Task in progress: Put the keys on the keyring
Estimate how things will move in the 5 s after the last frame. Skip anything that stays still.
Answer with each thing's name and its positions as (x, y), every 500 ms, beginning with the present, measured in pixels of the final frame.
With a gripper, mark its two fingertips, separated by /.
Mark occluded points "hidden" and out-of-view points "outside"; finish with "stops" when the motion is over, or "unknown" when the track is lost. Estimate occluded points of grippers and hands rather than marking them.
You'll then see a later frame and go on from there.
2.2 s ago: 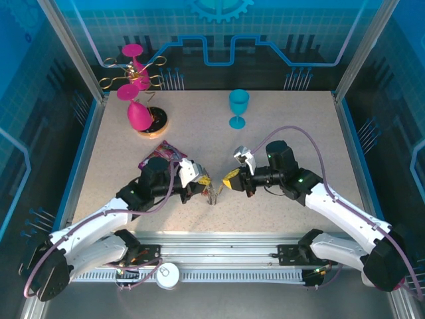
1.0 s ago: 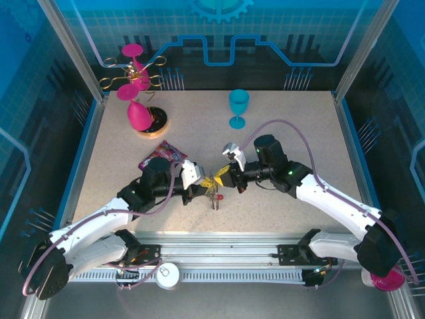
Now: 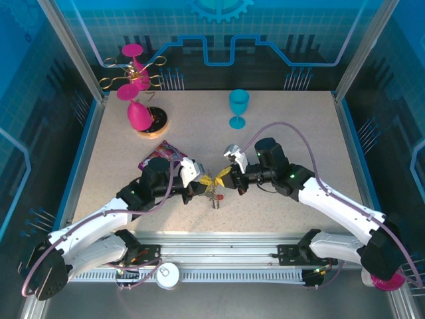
robot's right gripper: (218, 179)/(218, 178) (216, 179)/(216, 179) (215, 177)/(215, 177) (215, 177)/(215, 177) (216, 177)/(216, 176) (216, 176)/(216, 176) (226, 172)/(233, 164) (224, 178)/(225, 170) (221, 181)/(221, 176) (218, 182)/(218, 181) (220, 181)/(220, 181)

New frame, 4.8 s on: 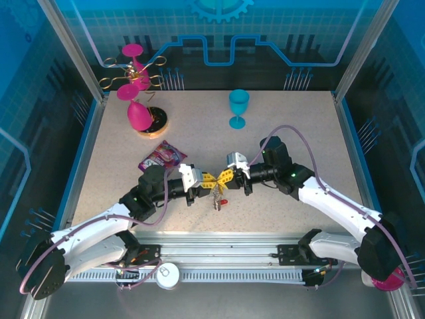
key with yellow tag: (221, 187) (222, 192) (224, 198) (220, 198) (214, 196) (214, 195) (215, 195) (214, 195) (215, 195) (223, 197) (224, 199)

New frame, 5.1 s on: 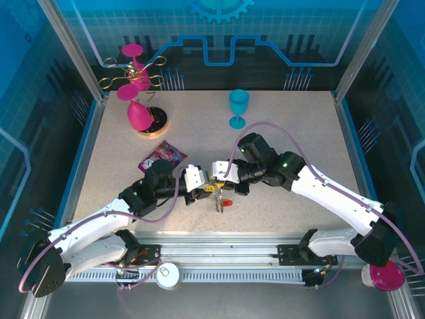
key with red tag: (226, 203) (225, 204) (227, 209) (226, 211) (223, 210) (221, 210) (218, 210) (218, 209) stops
key with yellow tag: (224, 199) (223, 198) (223, 202) (221, 202) (218, 201) (215, 200) (212, 199) (212, 197) (212, 197) (213, 196) (215, 196)
robot's left gripper: (214, 180)/(216, 187) (216, 183)/(216, 183) (217, 183)/(217, 183) (218, 184)/(218, 184) (216, 183)/(217, 188) (216, 183)/(217, 186) (217, 183)/(217, 183) (217, 180)/(217, 180) stops
robot's right gripper: (218, 184)/(218, 184) (222, 184)/(222, 176) (221, 184)/(221, 176) (218, 182)/(218, 180) (221, 183)/(221, 182) (219, 184)/(219, 183) (221, 186)/(220, 177) (225, 182)/(226, 175) (223, 180)/(223, 179) (221, 181)/(222, 177) (224, 181)/(225, 172)

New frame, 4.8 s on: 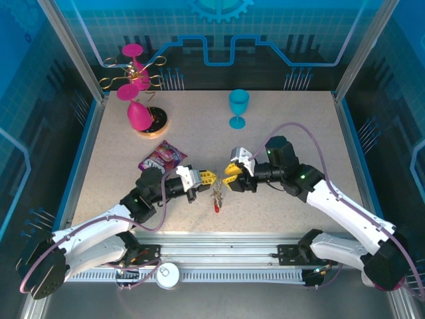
robot's right gripper: (224, 181)/(226, 173) (220, 179)/(221, 172) (219, 179)/(219, 178) (220, 181)/(220, 181) (218, 183)/(218, 182) (224, 185)/(224, 176) (222, 184)/(223, 176) (221, 179)/(221, 179) (220, 182)/(220, 182) (222, 182)/(222, 175) (223, 183)/(224, 177)

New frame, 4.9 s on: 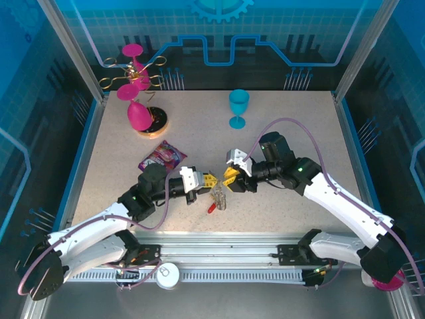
key with yellow tag: (214, 196) (212, 195) (212, 193) (218, 188) (222, 186) (221, 185) (223, 188) (221, 188) (221, 188) (222, 185) (221, 182)

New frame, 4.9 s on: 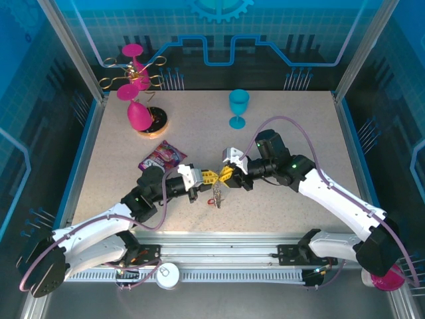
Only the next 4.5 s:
key with yellow tag: (221, 182) (221, 183) (221, 186) (223, 194) (224, 195) (222, 195) (212, 193) stops

